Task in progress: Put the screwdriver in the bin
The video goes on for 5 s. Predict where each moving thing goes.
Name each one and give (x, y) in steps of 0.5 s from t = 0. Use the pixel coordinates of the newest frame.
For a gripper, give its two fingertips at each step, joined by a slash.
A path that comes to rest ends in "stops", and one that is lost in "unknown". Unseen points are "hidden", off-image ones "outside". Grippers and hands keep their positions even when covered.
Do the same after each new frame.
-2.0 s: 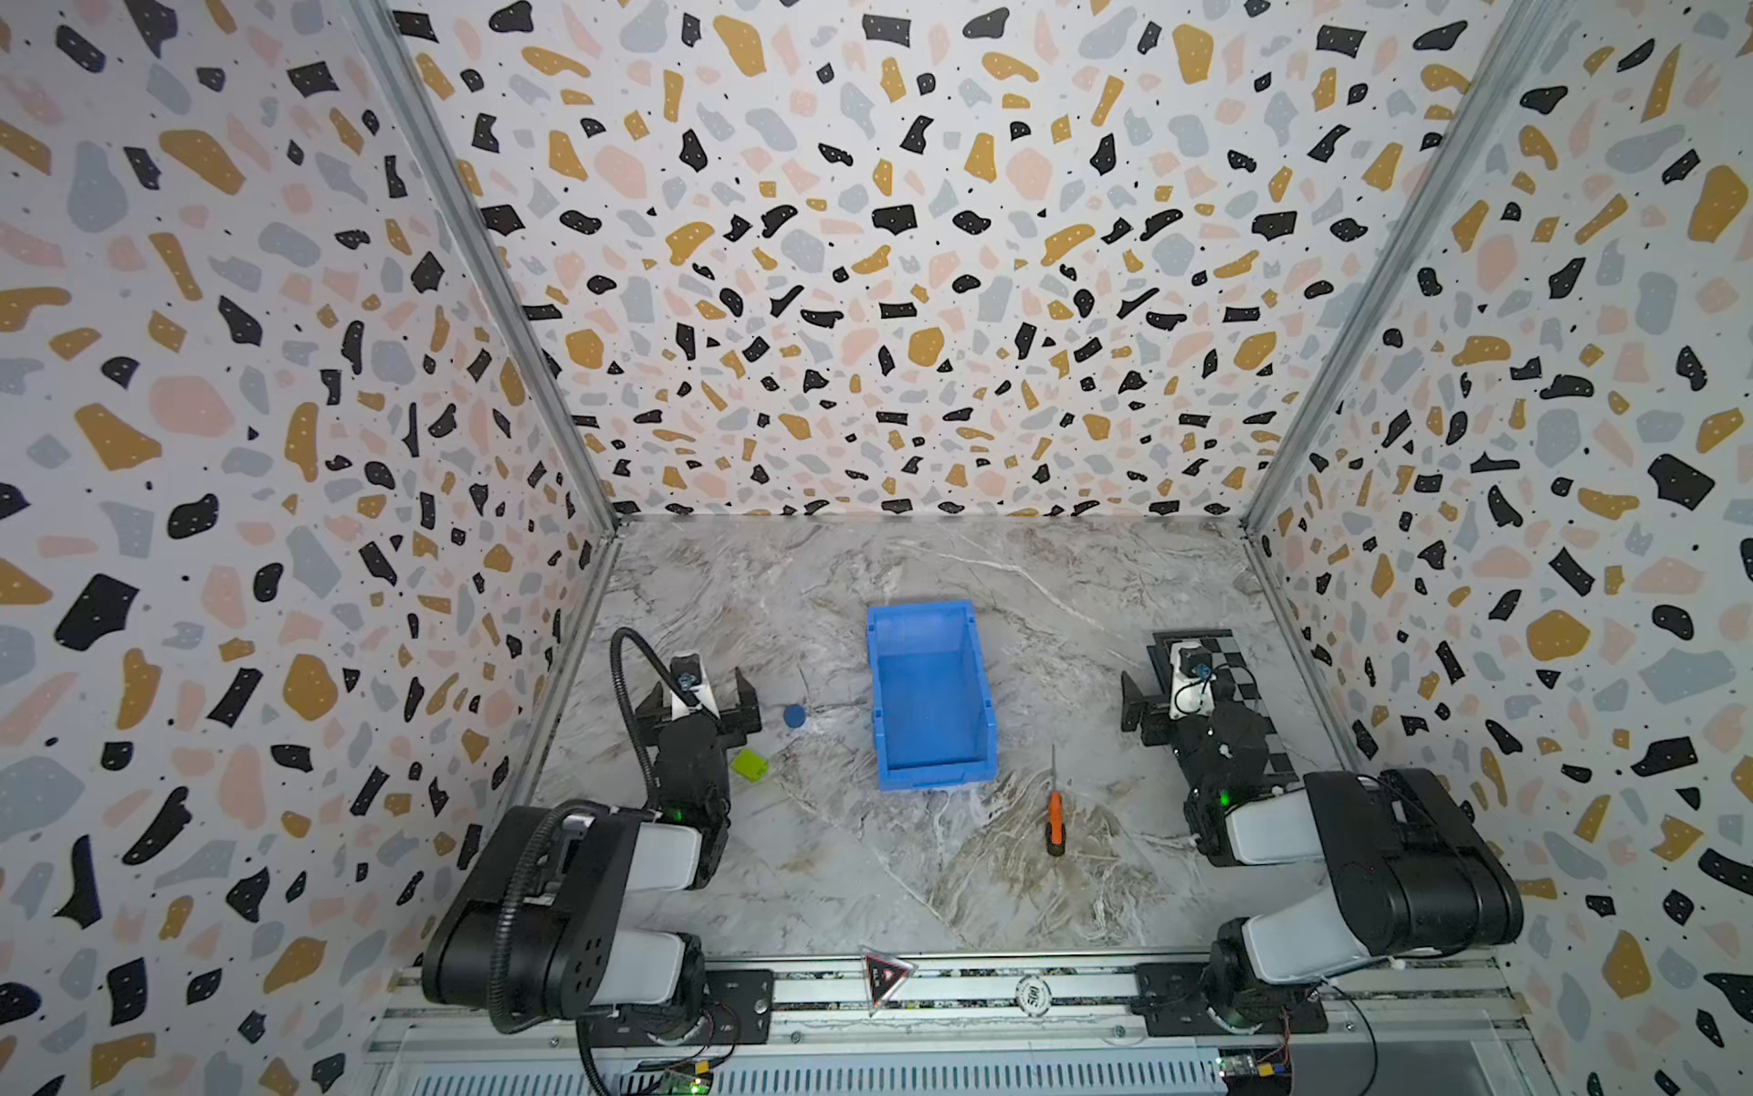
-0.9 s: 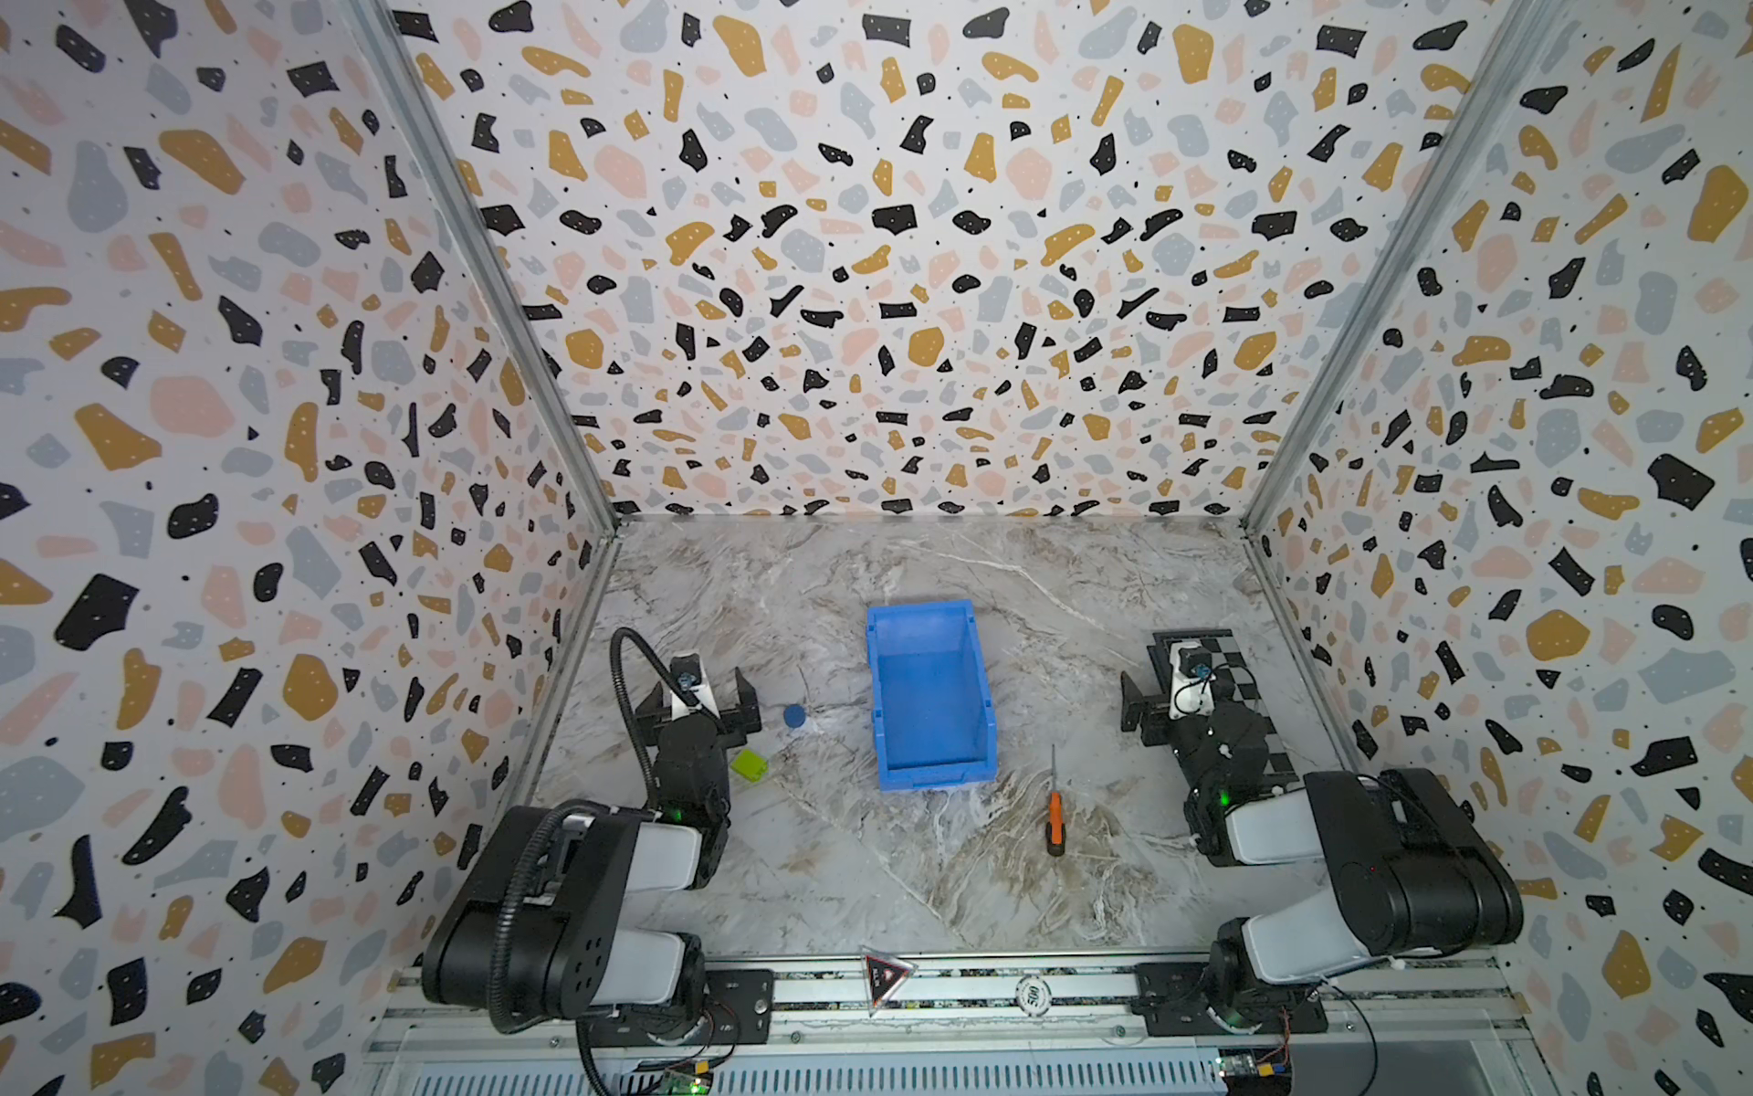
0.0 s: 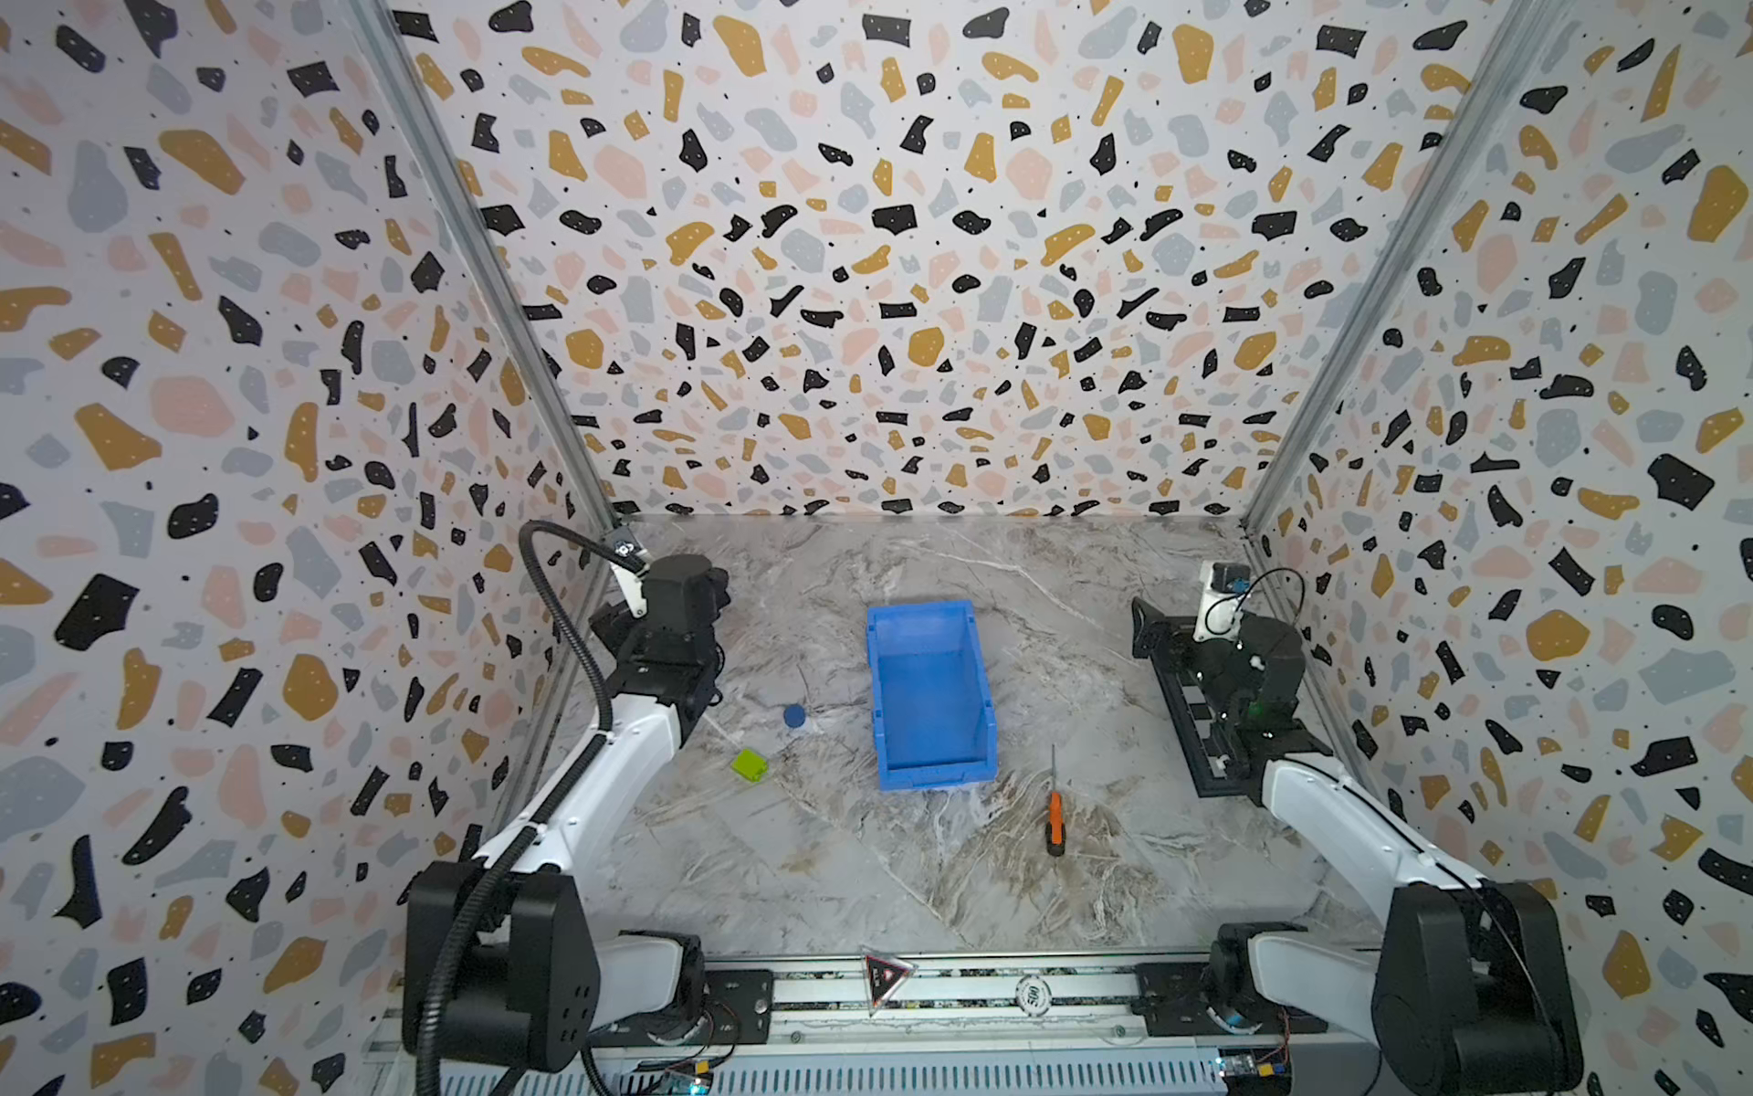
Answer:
left gripper: (666, 570)/(723, 575) (707, 608)/(753, 636) (715, 627)/(759, 652) (720, 636)/(762, 660) (723, 627)/(767, 649) stops
right gripper: (1134, 603)/(1200, 595) (1071, 660)/(1101, 641) (1030, 792)/(1033, 745) (1030, 841)/(1079, 833) (1035, 844)/(1077, 838) (1044, 833)/(1068, 833) (1046, 830)/(1068, 830) (1067, 768)/(1083, 767) (1041, 652)/(1057, 647) (938, 685)/(955, 682) (922, 715)/(939, 712)

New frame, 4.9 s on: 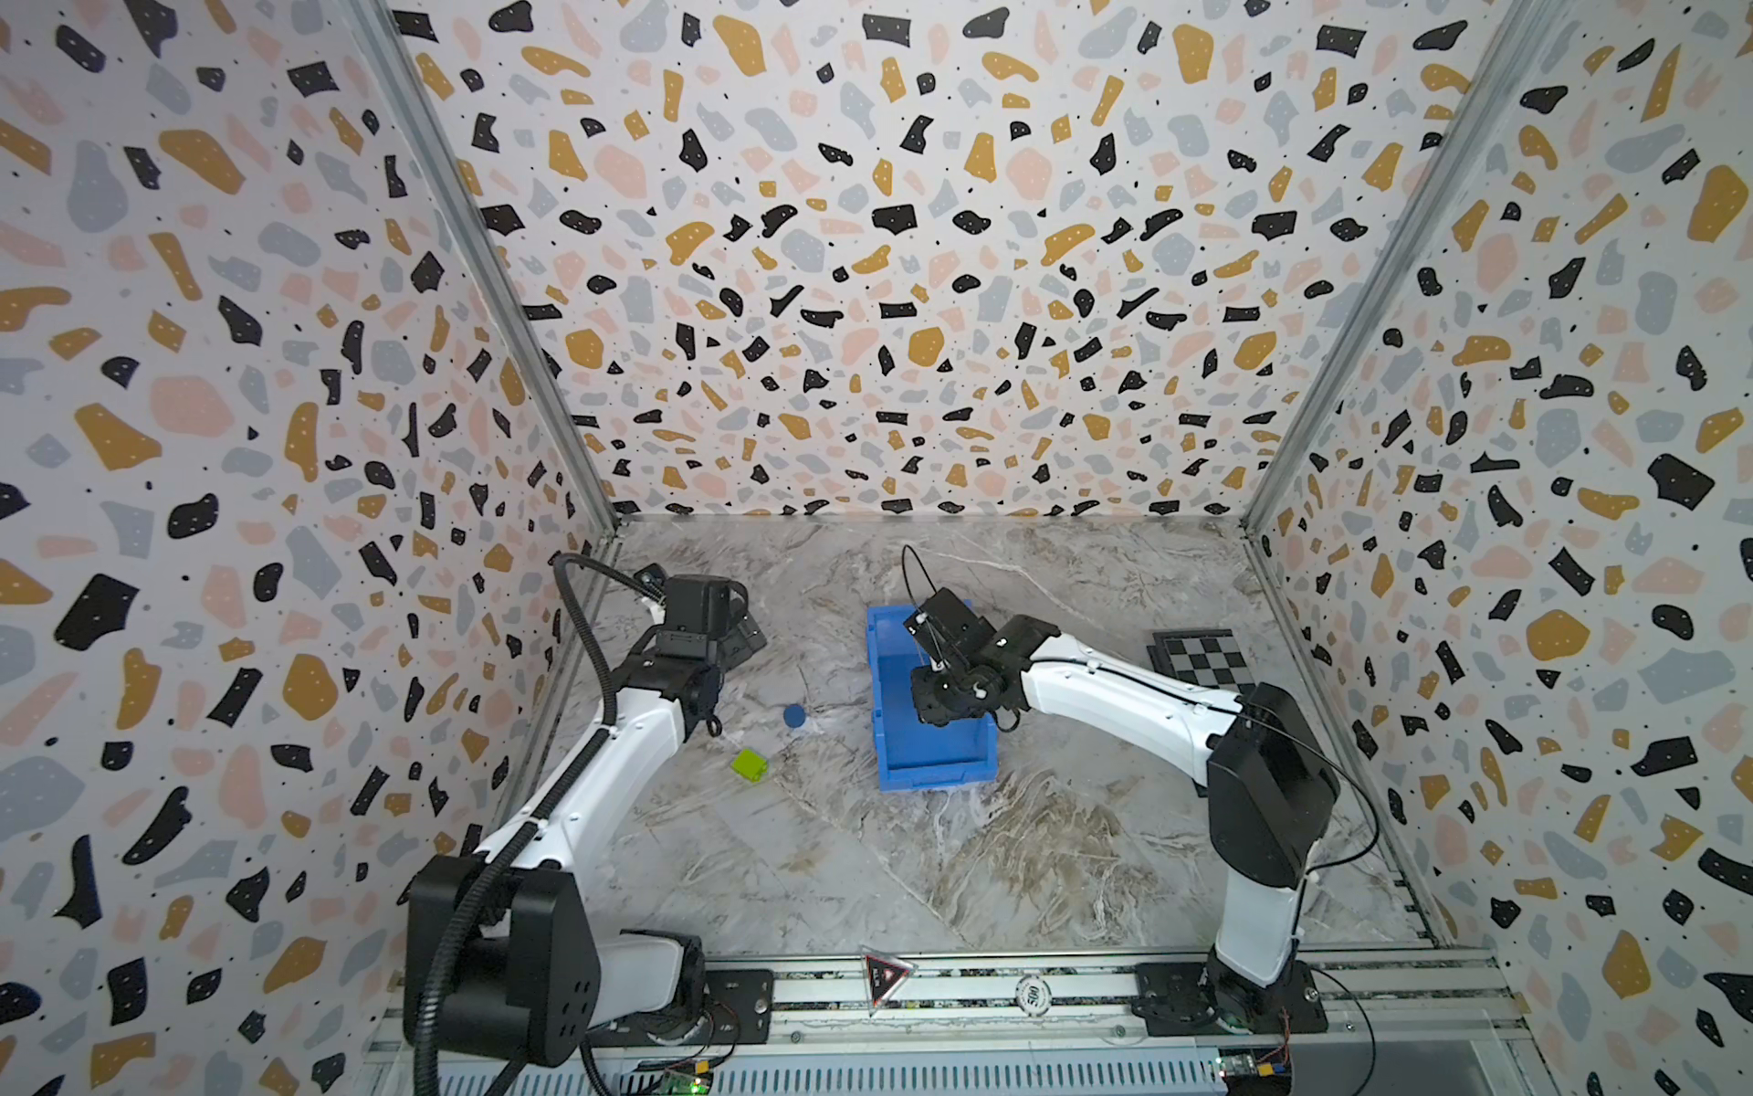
left gripper: (720, 622)/(764, 644) (718, 620)/(762, 642) (715, 621)/(759, 643) (715, 622)/(759, 644) (715, 622)/(759, 644) (712, 619)/(756, 644) (712, 611)/(756, 636) (661, 580)/(725, 584) (628, 581)/(709, 571) (628, 627)/(714, 612) (635, 667)/(719, 650)
right gripper: (923, 712)/(939, 710) (918, 726)/(937, 723) (920, 731)/(941, 728) (914, 734)/(960, 724) (912, 734)/(964, 723) (912, 707)/(961, 699) (972, 630)/(1016, 619) (1036, 625)/(1069, 597) (1088, 621)/(1131, 593) (1113, 629)/(1181, 619) (1122, 654)/(1196, 645)

